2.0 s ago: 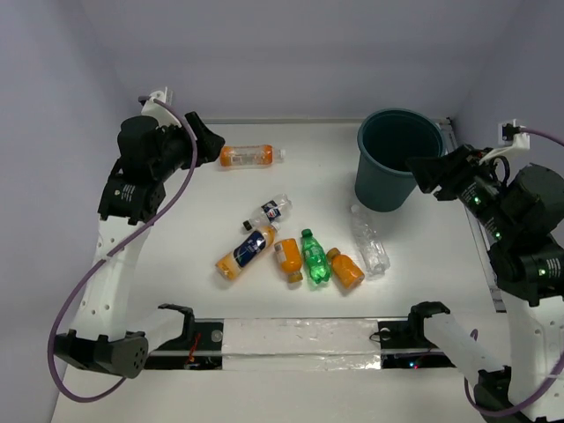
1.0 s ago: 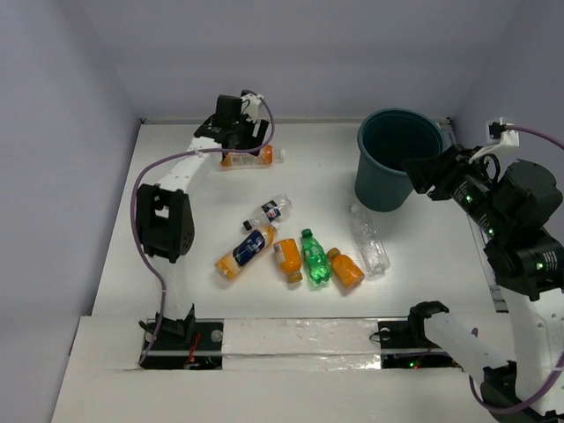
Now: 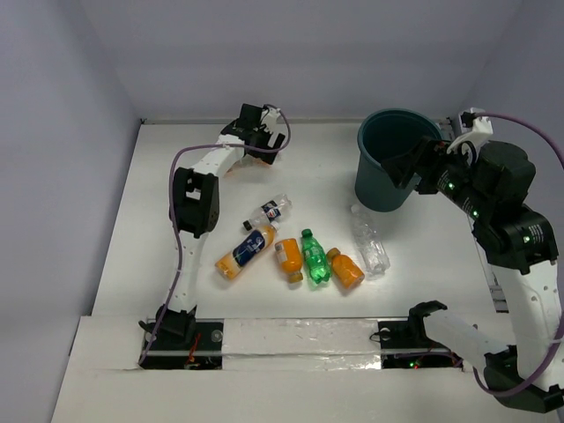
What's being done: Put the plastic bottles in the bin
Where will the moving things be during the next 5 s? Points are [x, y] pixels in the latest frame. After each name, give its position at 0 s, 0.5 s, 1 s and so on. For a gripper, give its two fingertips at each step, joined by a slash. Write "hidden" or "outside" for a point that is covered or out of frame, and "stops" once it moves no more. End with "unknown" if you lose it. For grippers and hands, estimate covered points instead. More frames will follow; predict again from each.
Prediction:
clear bottle with orange label: [250, 160] [245, 168] [245, 142] [311, 73] [376, 83] [387, 108] [390, 139] [384, 159] [385, 157] stops
large clear bottle: [370, 241] [370, 241] [370, 241] [370, 241] [370, 241] [370, 241] [370, 241] [370, 241] [369, 242] [368, 242] [371, 225]
robot's left gripper: [249, 147]/[271, 158] [244, 157]/[264, 164] [240, 146]/[254, 148] [321, 40]/[337, 41] [377, 65]/[391, 63] [383, 79]/[405, 76] [381, 79]/[405, 80] [291, 122]/[300, 123] [233, 235]/[261, 235] [231, 248]/[261, 249] [229, 253]/[258, 253]
robot's right gripper: [384, 159]/[410, 160] [384, 159]/[411, 160] [390, 166]/[404, 166] [398, 171]/[410, 172] [405, 183]/[417, 184] [403, 186]/[415, 188] [403, 195]/[403, 195] [368, 222]/[393, 229] [359, 231]/[385, 238] [359, 238]/[382, 243] [356, 244]/[372, 248]

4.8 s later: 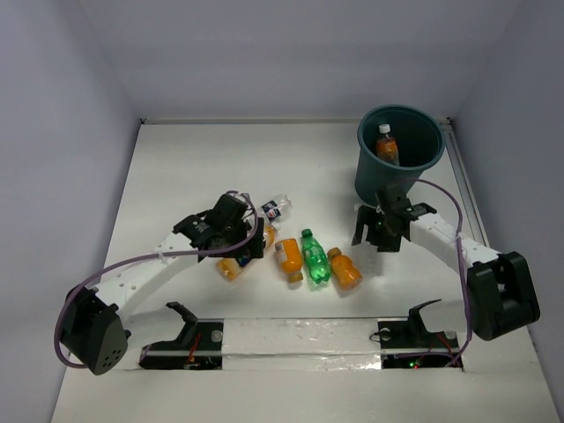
clear bottle with orange label: [389, 154] hidden hidden hidden [385, 154] [383, 154] hidden hidden hidden [382, 164] [382, 164]
large clear bottle: [367, 242] [377, 199] [387, 155] [396, 123] [401, 135] hidden hidden hidden hidden [407, 160] [407, 160]
tall orange bottle with blue label: [247, 251] [249, 253] [251, 254] [254, 248] [263, 211] [304, 164] [375, 130] [380, 139] [390, 136] [408, 119] [404, 132]
robot's left gripper: [230, 253]/[260, 254] [230, 255]/[259, 256] [230, 261]/[259, 263] [239, 263]/[253, 264] [248, 237]/[261, 237] [286, 169]/[299, 170] [362, 147]/[373, 150] [377, 153]/[385, 157] [370, 160]/[388, 170] [291, 180]/[316, 184] [259, 215]/[287, 216]
robot's right gripper: [354, 242]/[378, 249] [359, 244]/[372, 247] [366, 215]/[377, 218] [398, 118]/[413, 123] [407, 120]/[426, 128] [407, 112]/[413, 114] [375, 138]/[393, 129] [376, 124]/[399, 123] [377, 115]/[392, 118] [417, 78]/[438, 89] [413, 93]/[443, 109]

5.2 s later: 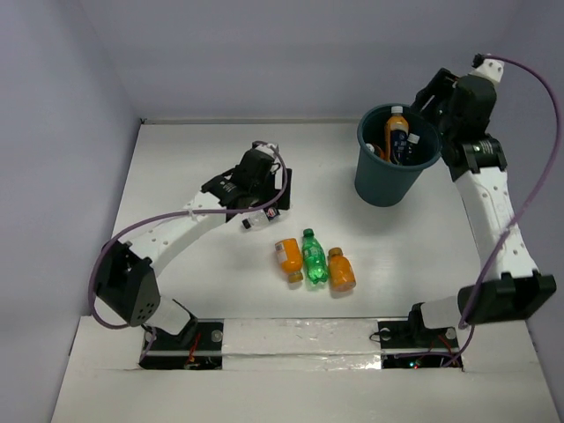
small clear Pepsi bottle: [267, 211] [267, 211] [264, 212] [261, 218] [261, 219] [260, 209] [279, 152] [329, 123] [368, 108] [386, 109] [391, 146]
small orange juice bottle: [341, 271] [341, 271] [341, 271] [341, 271] [339, 269] [340, 267] [346, 190] [398, 127] [416, 148] stops
robot's left gripper: [258, 198]/[287, 201] [264, 196]/[289, 205] [266, 202]/[289, 210] [260, 209]/[283, 218] [260, 214]/[275, 219] [258, 203]/[270, 207] [278, 145]/[291, 148] [329, 114]/[343, 118] [369, 100]/[382, 101] [388, 97]/[402, 97] [374, 108]/[403, 110]
robot's right gripper: [424, 91]/[444, 102] [372, 181]/[386, 185] [343, 242]/[367, 246] [331, 266]/[355, 268] [328, 270]/[351, 272] [332, 270]/[350, 271] [338, 198]/[357, 199] [395, 122]/[417, 131] [415, 119]/[445, 133] [435, 152]/[436, 152] [417, 171]/[419, 172]

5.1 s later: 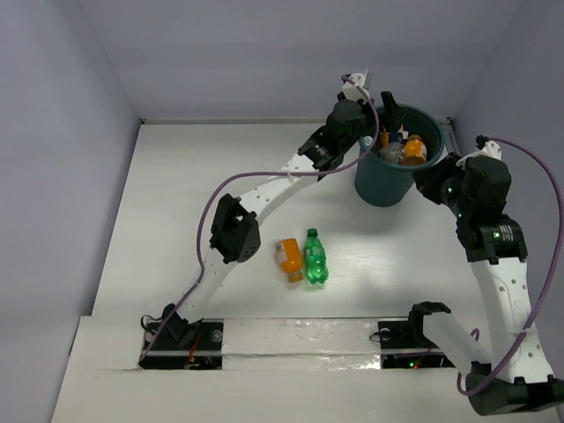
small clear Pepsi bottle: [391, 152] [390, 154] [390, 154] [390, 154] [390, 154] [390, 154] [389, 154] [386, 151] [381, 147] stops
green soda bottle: [315, 257] [315, 257] [315, 257] [317, 252] [323, 237] [378, 156] [419, 124] [416, 137] [411, 139] stops
small orange bottle with white label: [289, 259] [289, 259] [289, 259] [289, 259] [290, 259] [290, 259] [289, 260] [307, 219] [343, 143] [366, 100] [376, 93]
robot's left gripper: [374, 107]/[403, 109] [336, 101]/[352, 103] [261, 239]/[278, 236] [258, 264]/[283, 257] [264, 263]/[289, 257] [271, 256]/[296, 253] [274, 254]/[296, 252] [279, 243]/[295, 242] [326, 107]/[345, 105] [350, 97]/[367, 92] [362, 86]/[380, 81]
robot's right gripper: [416, 171]/[419, 172] [360, 197]/[383, 202] [320, 253]/[346, 255] [307, 256]/[332, 258] [314, 251]/[328, 252] [370, 134]/[389, 139] [419, 123]/[438, 127] [417, 116]/[448, 125] [432, 159]/[433, 159] [414, 196]/[415, 196] [408, 203]/[409, 204]

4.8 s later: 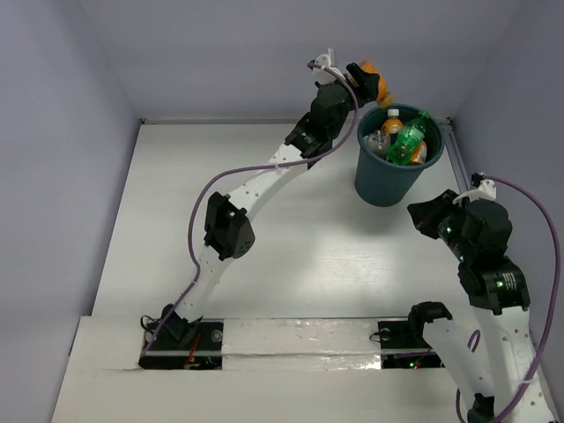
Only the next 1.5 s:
small orange bottle with white label: [374, 84] [380, 111] stops
robot's left gripper: [357, 82]/[374, 76] [363, 91]/[396, 91] [364, 92]/[400, 98] [267, 104]/[305, 101]
robot's right gripper: [409, 203]/[410, 203] [408, 203]/[409, 204] [413, 195]/[414, 196] [435, 157]/[454, 164]

